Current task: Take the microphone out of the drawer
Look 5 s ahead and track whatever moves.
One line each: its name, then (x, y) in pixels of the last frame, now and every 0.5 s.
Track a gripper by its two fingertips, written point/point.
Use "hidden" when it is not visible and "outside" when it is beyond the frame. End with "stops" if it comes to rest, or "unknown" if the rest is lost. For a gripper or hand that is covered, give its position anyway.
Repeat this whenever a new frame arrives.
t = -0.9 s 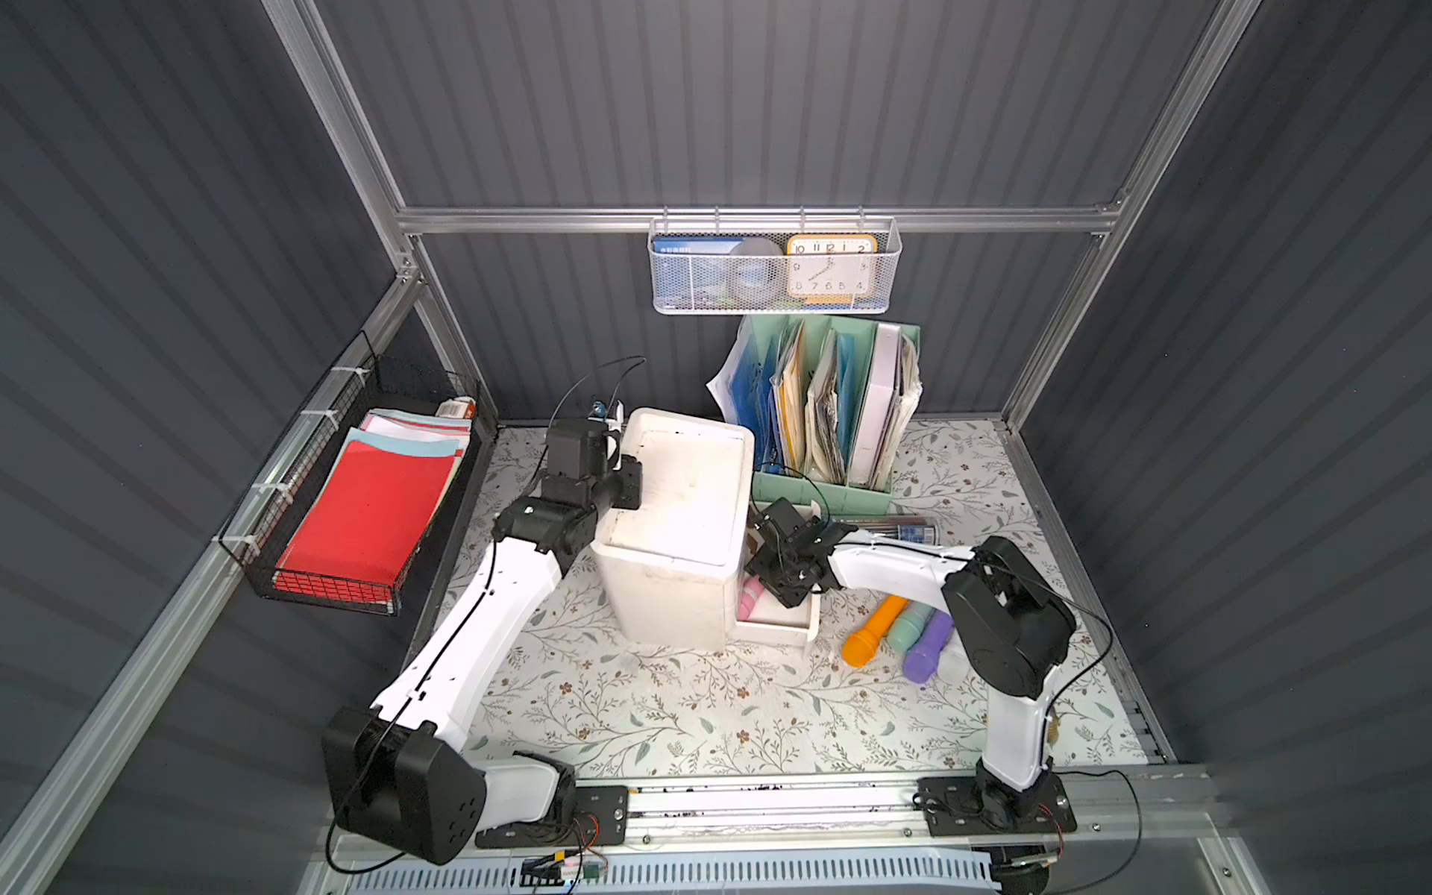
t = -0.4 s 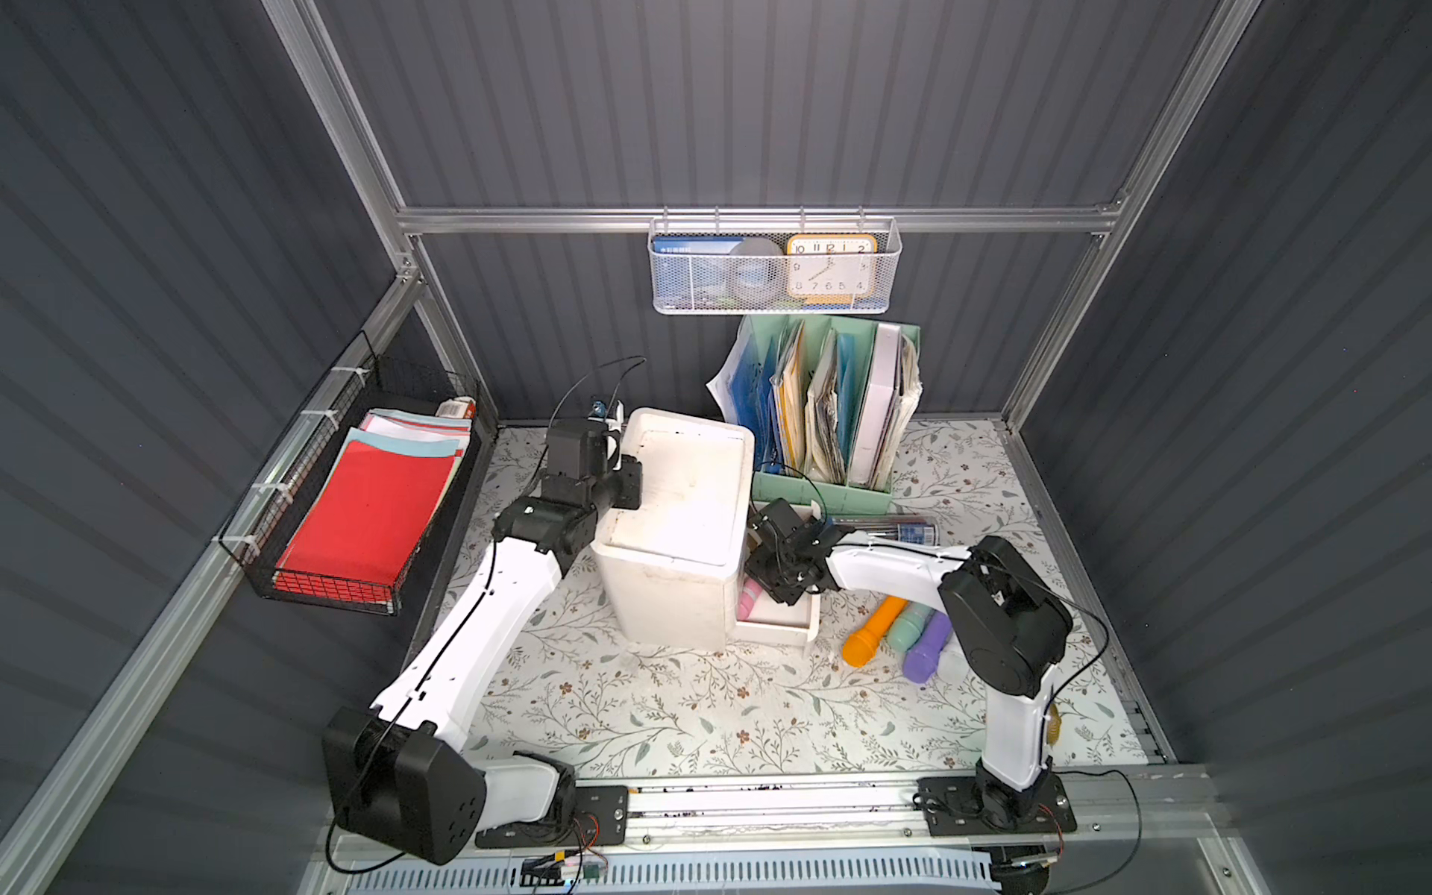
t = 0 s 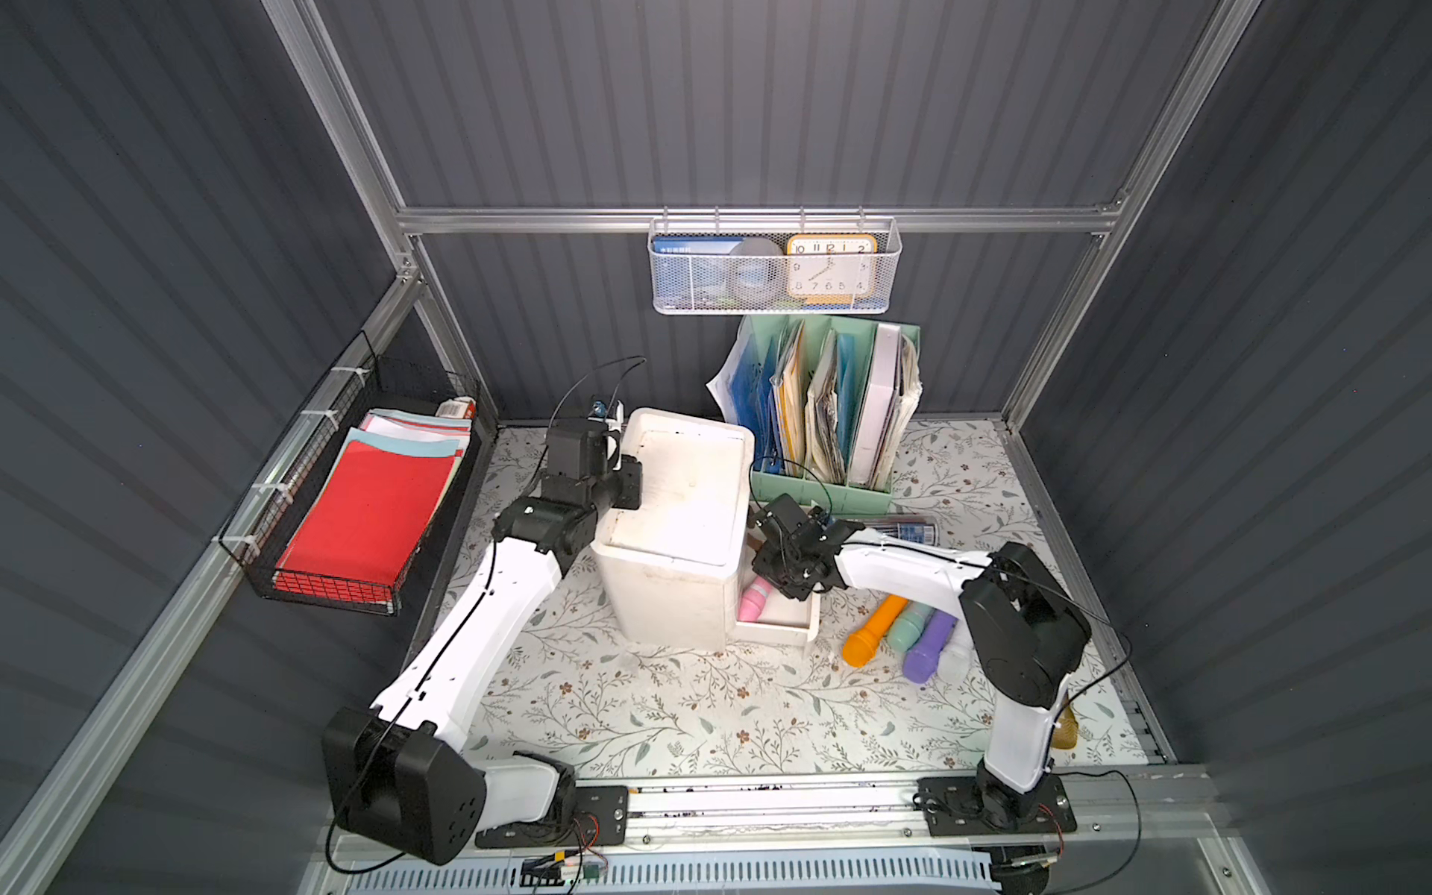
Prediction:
pink microphone: (765, 573) (792, 558) (838, 569) (851, 592) (838, 608) (831, 618) stops
white plastic drawer: (767, 573) (767, 573) (767, 573) (767, 573) (765, 574) (761, 575) (761, 575) (761, 575) (754, 573) (745, 571) (720, 570)
right gripper: (756, 564)/(774, 575) (783, 549)/(803, 560) (828, 562)/(848, 571) (840, 583)/(861, 593) (828, 595)/(851, 607) (822, 603)/(844, 614) (821, 599)/(845, 612) (832, 580)/(853, 593) (819, 569)/(835, 581) (800, 561)/(810, 572) (774, 559)/(783, 570)

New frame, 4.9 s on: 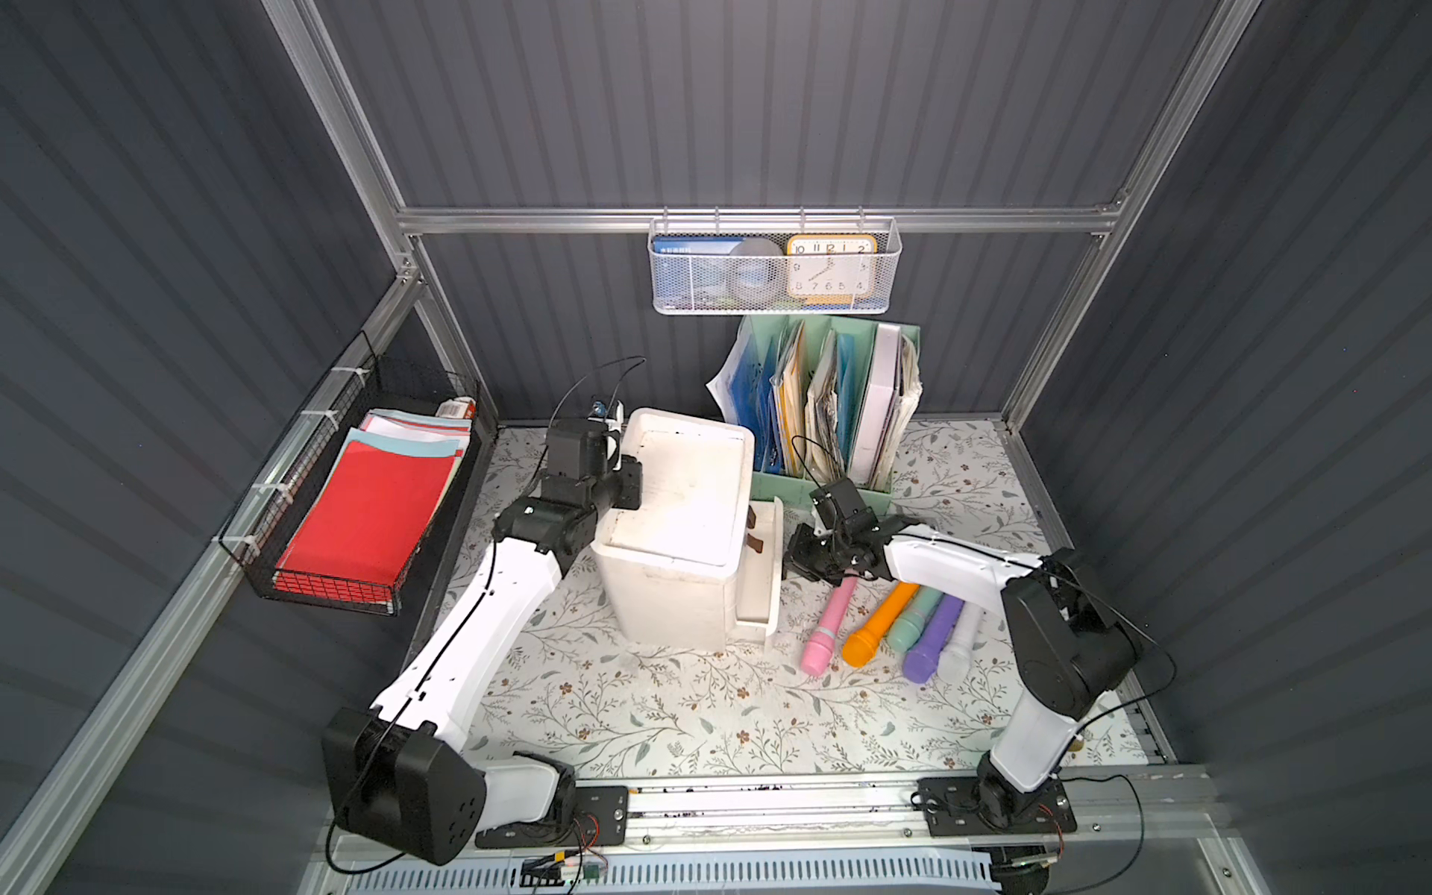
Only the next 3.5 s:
white plastic drawer: (729, 571) (694, 568) stops
left gripper: (635, 463)/(633, 503) (635, 463)/(633, 503) (642, 461)/(638, 503) (618, 507)/(616, 546) (593, 553)/(595, 588) stops
right gripper: (783, 559)/(792, 571) (750, 559)/(759, 568) (776, 546)/(783, 557) (861, 567)/(869, 583) (946, 588)/(955, 609) (937, 574)/(946, 595) (927, 560)/(936, 581) (920, 548)/(929, 571)

